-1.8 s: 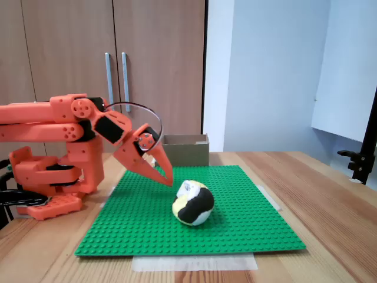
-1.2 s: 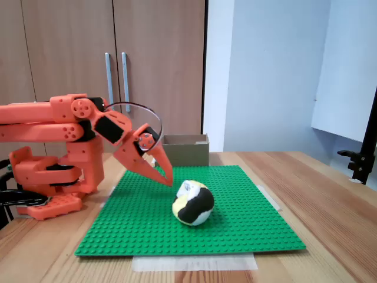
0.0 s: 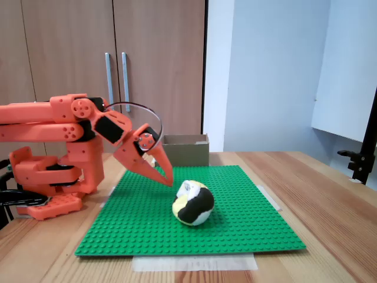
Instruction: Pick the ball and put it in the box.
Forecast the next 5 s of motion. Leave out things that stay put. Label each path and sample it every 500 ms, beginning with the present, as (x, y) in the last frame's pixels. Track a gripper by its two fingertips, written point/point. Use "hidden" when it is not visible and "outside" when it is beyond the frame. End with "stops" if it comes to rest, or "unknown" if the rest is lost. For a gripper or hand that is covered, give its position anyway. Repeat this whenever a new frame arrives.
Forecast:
gripper: (175, 191)/(175, 191) (175, 191)/(175, 191) (175, 191)/(175, 191) (175, 191)/(175, 191) (175, 191)/(175, 191) (178, 177)/(178, 177) (192, 151)/(192, 151) (204, 152)/(204, 152) (197, 176)/(200, 170) (192, 185)/(198, 172) (198, 195)/(202, 181)

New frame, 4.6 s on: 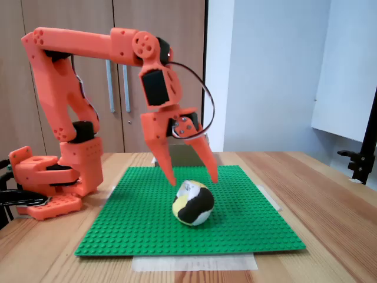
black, white and yellow ball: (193, 203) (193, 204) (193, 205) (197, 205) (197, 206) (196, 205) (195, 204) (206, 190) (221, 159) (224, 123) (213, 107)
gripper: (192, 187)/(198, 174) (198, 196)/(203, 182) (198, 205)/(201, 192) (209, 201)/(212, 191) (207, 202)/(209, 194) (210, 201)/(212, 196) (210, 200)/(211, 198) (222, 183)/(222, 182) (238, 151)/(238, 150) (237, 111)/(236, 110) (219, 97)/(218, 96)

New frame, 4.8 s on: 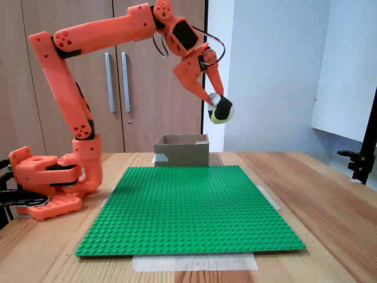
black, white and yellow ball: (220, 108) (201, 104) (192, 105) (187, 110) (182, 114) (181, 119) (184, 133) (186, 151) stops
gripper: (228, 99)/(227, 99) (205, 94)/(204, 94) (196, 94)/(195, 94) (192, 102)/(191, 102) (187, 108)/(186, 107) (187, 109)/(186, 108) (187, 112)/(186, 112) (188, 112)/(181, 111) (188, 113)/(182, 112) (195, 111)/(190, 110) (206, 109)/(204, 109)

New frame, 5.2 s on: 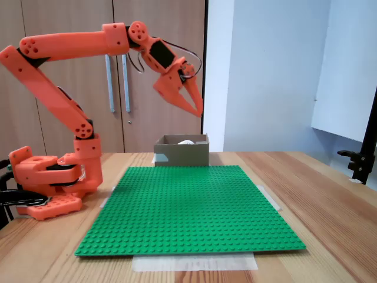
gripper: (209, 107)/(209, 107) (210, 110)/(210, 110) (201, 126)/(201, 126) (189, 148)/(189, 148) (186, 161)/(186, 161) (184, 164)/(184, 164) (182, 168)/(182, 168) (182, 176)/(182, 176) (177, 192)/(177, 192) (178, 190)/(178, 190) (178, 189)/(178, 189)

